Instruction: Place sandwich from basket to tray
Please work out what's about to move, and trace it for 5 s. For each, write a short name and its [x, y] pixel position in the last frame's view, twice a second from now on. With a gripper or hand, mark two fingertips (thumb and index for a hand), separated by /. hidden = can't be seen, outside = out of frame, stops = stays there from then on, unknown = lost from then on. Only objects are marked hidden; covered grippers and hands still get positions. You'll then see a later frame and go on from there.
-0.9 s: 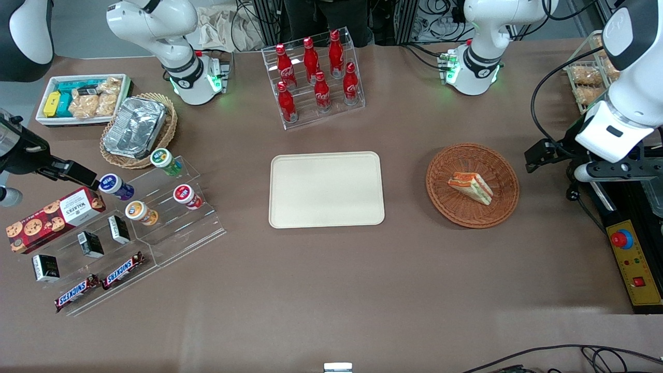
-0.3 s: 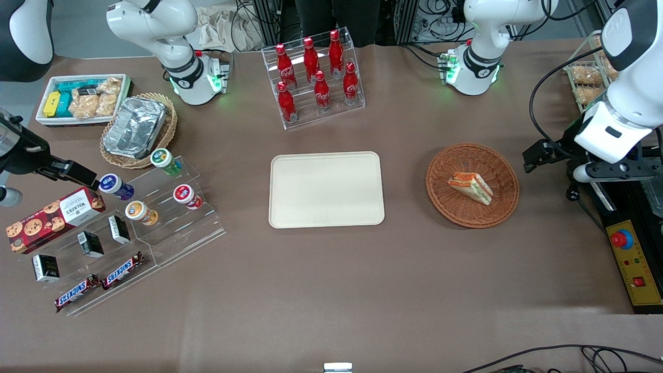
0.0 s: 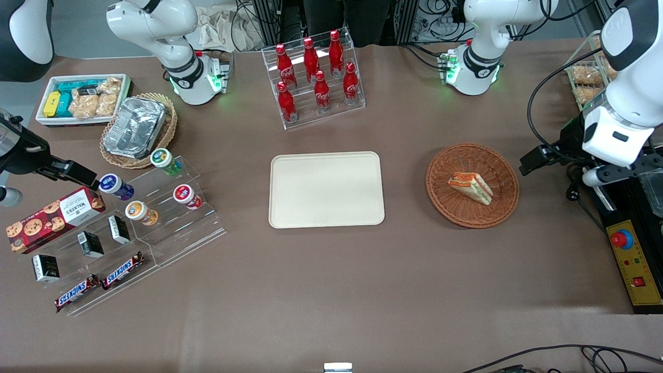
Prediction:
wrapped triangular sandwich: [471, 188] [471, 188] [471, 188] [471, 188] [471, 188] [471, 188] [471, 188] [472, 188] [483, 181] [465, 177] [420, 174]
human hand: outside outside [397, 12]/[399, 18] [388, 8]/[388, 14] [385, 6]/[384, 10] [383, 6]/[382, 11] [381, 6]/[380, 12] [382, 6]/[381, 12] [381, 5]/[380, 11] [381, 4]/[380, 9] [379, 2]/[380, 6]
gripper: [523, 173]/[558, 165] [514, 178]/[539, 157] [494, 182]/[515, 157] [477, 189]/[493, 164] [471, 195]/[484, 171] [466, 199]/[478, 175] [466, 194]/[474, 179] [470, 190]/[474, 182] [479, 178]/[484, 173] [457, 164]/[464, 162] [412, 157]/[419, 156]

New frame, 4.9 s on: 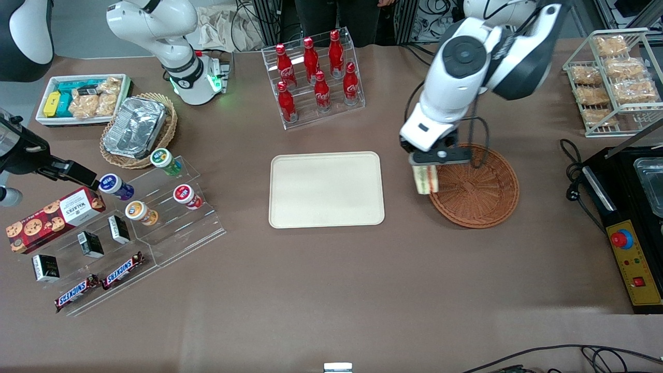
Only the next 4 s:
wrapped triangular sandwich: [425, 173] [393, 176] [382, 177] [372, 179] stops
gripper: [418, 156]/[425, 155] [390, 161]/[397, 162] [378, 161]/[383, 162] [367, 166]/[373, 167] [367, 172]/[372, 173] [361, 173]/[375, 175] [365, 177]/[393, 177] [422, 181]/[457, 175] [485, 177]/[523, 175]

